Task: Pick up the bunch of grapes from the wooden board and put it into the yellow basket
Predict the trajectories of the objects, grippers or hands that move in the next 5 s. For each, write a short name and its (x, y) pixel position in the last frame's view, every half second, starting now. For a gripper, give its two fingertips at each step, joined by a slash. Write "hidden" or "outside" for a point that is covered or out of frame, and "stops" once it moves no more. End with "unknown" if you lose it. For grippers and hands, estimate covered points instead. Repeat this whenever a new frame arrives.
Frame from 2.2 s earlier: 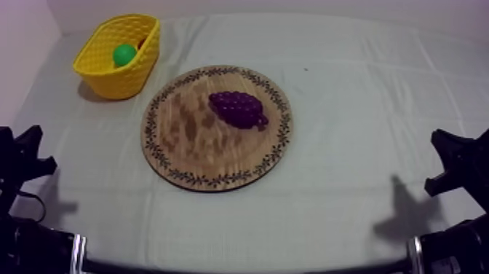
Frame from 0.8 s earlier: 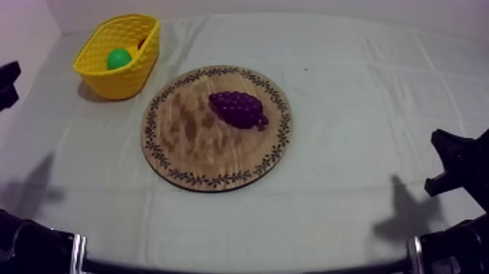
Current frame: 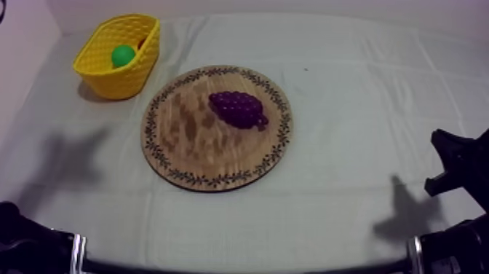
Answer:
purple grape bunch: (238, 110) (238, 110) (238, 110) (238, 110) (238, 110) (238, 110) (238, 110) (240, 107) (242, 104) (241, 96) (235, 78)
robot's left gripper: outside (180, 9)/(180, 9) (218, 48)/(218, 48) (219, 37)/(231, 50) (203, 39)/(234, 83) (212, 52)/(237, 97) (217, 82)/(230, 126) (226, 81)/(238, 123) (228, 85)/(237, 125) (230, 89)/(237, 115) (223, 76)/(231, 99)

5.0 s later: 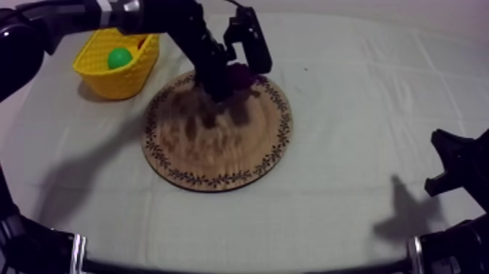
purple grape bunch: (235, 78) (196, 44) (135, 16) (108, 6) (118, 16) (119, 35) (120, 43) (122, 48) (125, 54) stops
green ball: (119, 60) (119, 60) (119, 60) (119, 60) (119, 60) (114, 62) (112, 65) (111, 70) (109, 74) stops
robot's left gripper: (223, 76)/(231, 99) (182, 48)/(192, 70) (123, 13)/(142, 30) (82, 14)/(104, 22) (109, 30)/(129, 40) (105, 36)/(130, 46) (87, 25)/(117, 31) (71, 12)/(84, 13) (41, 32)/(42, 32) (24, 93)/(27, 94) (36, 126)/(44, 126)

